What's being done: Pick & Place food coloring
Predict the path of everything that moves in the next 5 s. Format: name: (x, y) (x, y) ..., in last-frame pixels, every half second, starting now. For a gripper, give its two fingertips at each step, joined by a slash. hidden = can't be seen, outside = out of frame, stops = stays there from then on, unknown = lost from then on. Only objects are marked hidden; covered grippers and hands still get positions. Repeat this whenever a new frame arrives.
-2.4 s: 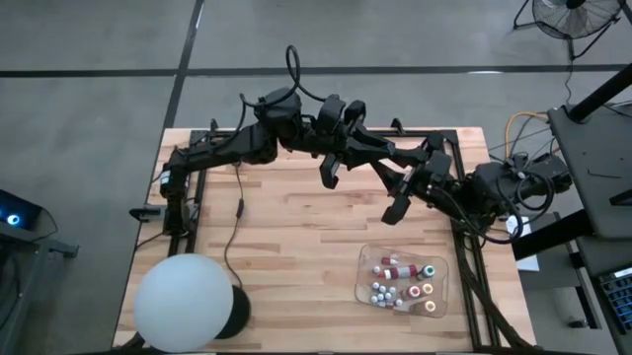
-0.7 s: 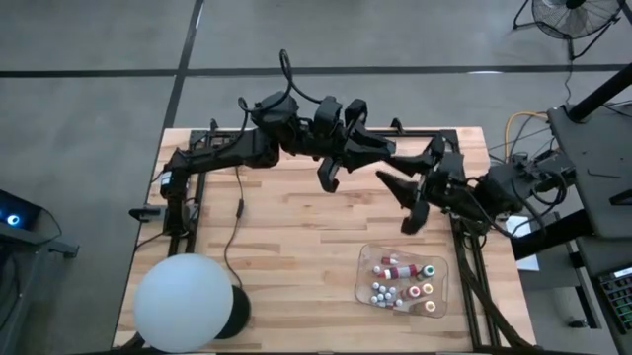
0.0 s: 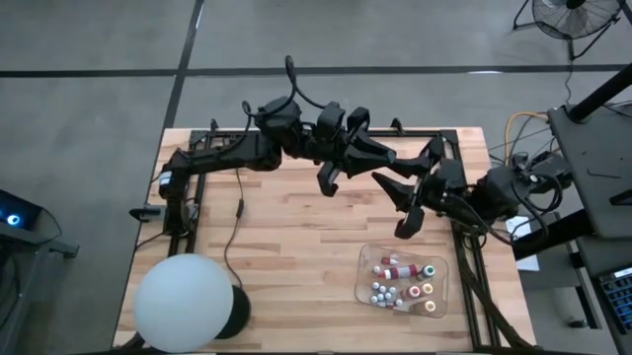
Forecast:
clear plastic container of bottles: (402, 281) (402, 281) (402, 281) (402, 281) (402, 281) (401, 281) (397, 281) (393, 280) (390, 280) stops
left gripper: (396, 153)/(392, 162) (396, 156)/(392, 164) (397, 185)/(394, 192) (396, 223)/(393, 230) (388, 235)/(386, 241) (377, 251)/(374, 254) (373, 261)/(368, 263) (368, 271)/(362, 273) (365, 279)/(358, 280) (368, 277)/(362, 279) (372, 276)/(365, 278)
right gripper: (382, 163)/(371, 173) (383, 164)/(373, 173) (388, 189)/(382, 197) (405, 240)/(406, 249) (419, 269)/(420, 277) (417, 267)/(417, 274) (415, 268)/(416, 276) (413, 270)/(415, 277) (412, 271)/(414, 278) (411, 268)/(414, 278) (411, 265)/(414, 277)

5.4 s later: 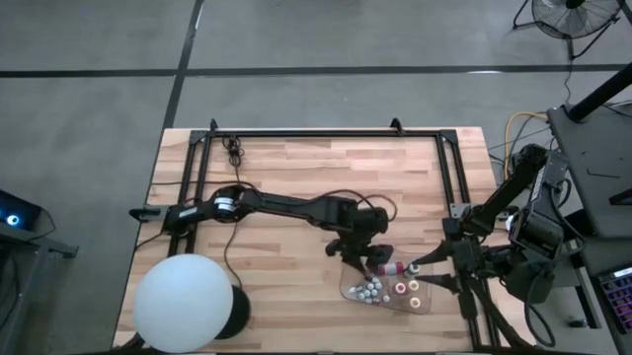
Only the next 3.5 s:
left gripper: (374, 275)/(368, 277) (378, 229)/(372, 233) (326, 198)/(326, 211) (279, 195)/(276, 209) (250, 195)/(246, 210) (234, 193)/(229, 206) (237, 195)/(234, 208) (240, 197)/(238, 210)
right gripper: (411, 262)/(414, 277) (411, 253)/(415, 270) (416, 247)/(420, 263) (417, 239)/(420, 255) (390, 239)/(394, 253) (386, 238)/(390, 251) (395, 227)/(398, 238) (404, 215)/(406, 225)

